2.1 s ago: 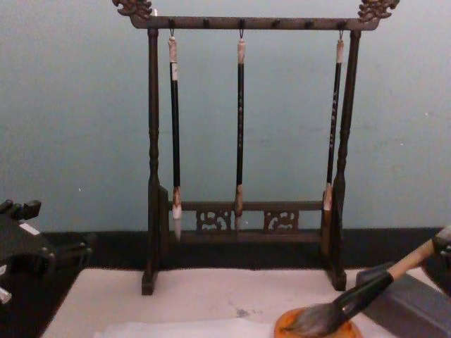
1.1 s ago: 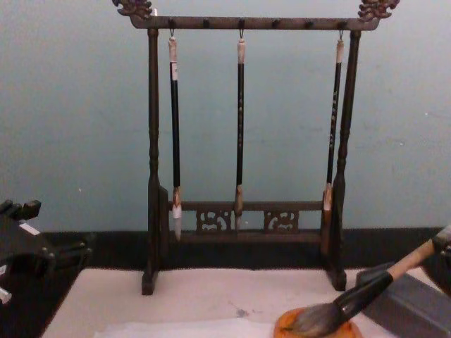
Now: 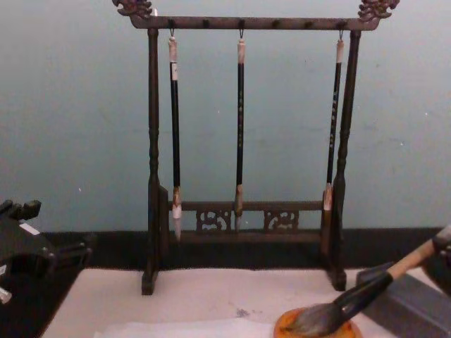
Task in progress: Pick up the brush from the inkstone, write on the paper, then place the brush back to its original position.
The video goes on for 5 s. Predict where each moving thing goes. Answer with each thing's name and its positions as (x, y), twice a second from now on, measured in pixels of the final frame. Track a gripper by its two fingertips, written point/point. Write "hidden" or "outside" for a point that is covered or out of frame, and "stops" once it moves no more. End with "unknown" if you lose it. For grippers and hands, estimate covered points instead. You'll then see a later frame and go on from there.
robot's right gripper: (436, 239)/outside (436, 239)/outside (433, 229)/outside (447, 219)/outside outside (440, 217)/outside (419, 216)/outside (415, 216)/(447, 255) (412, 218)/(442, 258) (412, 218)/(442, 257) (417, 224)/(436, 250)

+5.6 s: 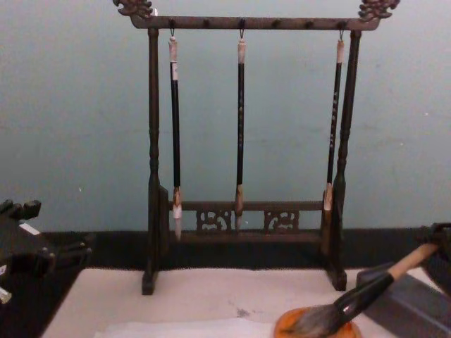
large calligraphy brush: (368, 291) (370, 283) (368, 264) (361, 228) (366, 212) (370, 212) (355, 210) (316, 198) (269, 198) (232, 206) (214, 216)
robot's right gripper: (425, 234)/(431, 242) (426, 232)/(432, 240) (420, 193)/(426, 200) (403, 139)/(409, 146) (386, 110)/(394, 113) (374, 107)/(383, 105) (349, 107)/(359, 103) (307, 96)/(316, 93) (256, 97)/(265, 94) (218, 113)/(227, 110) (200, 125)/(209, 121)

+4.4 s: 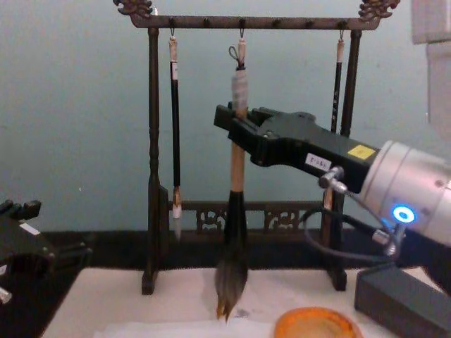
large calligraphy brush: (236, 204) (218, 214) (208, 224) (205, 232) (210, 237) (214, 242) (230, 235) (246, 229) (266, 202) (324, 177) (369, 193)
robot's right gripper: (223, 110)/(232, 106) (203, 123)/(212, 120) (191, 130)/(200, 127) (189, 144)/(198, 140) (190, 152)/(199, 148) (202, 154)/(212, 150) (219, 151)/(228, 146) (234, 146)/(244, 140) (245, 112)/(255, 107) (321, 70)/(330, 69) (397, 87)/(405, 91)

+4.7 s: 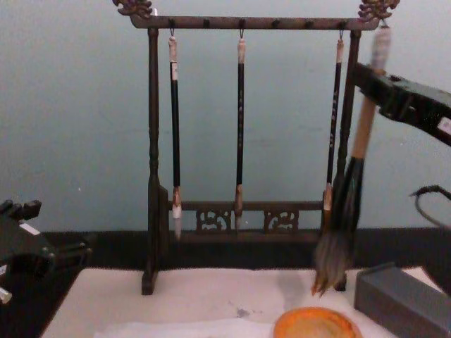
large calligraphy brush: (356, 172) (378, 206) (377, 228) (371, 245) (368, 257) (367, 262) (369, 264) (370, 269) (370, 270) (369, 274) (369, 278)
robot's right gripper: (362, 68)/(371, 69) (406, 111)/(413, 116) (413, 145)/(419, 152) (410, 167)/(416, 174) (407, 184)/(413, 191) (408, 190)/(414, 198) (413, 193)/(418, 201) (416, 200)/(421, 208) (416, 203)/(421, 211) (411, 196)/(423, 216) (405, 186)/(429, 226)

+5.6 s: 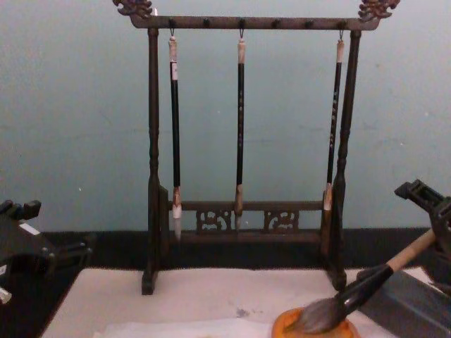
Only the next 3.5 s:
robot's right gripper: (406, 189)/(431, 233) (419, 199)/(444, 243) (433, 203)/outside outside (426, 199)/outside (378, 238)/(437, 222) (373, 256)/(431, 228) (374, 256)/(431, 228)

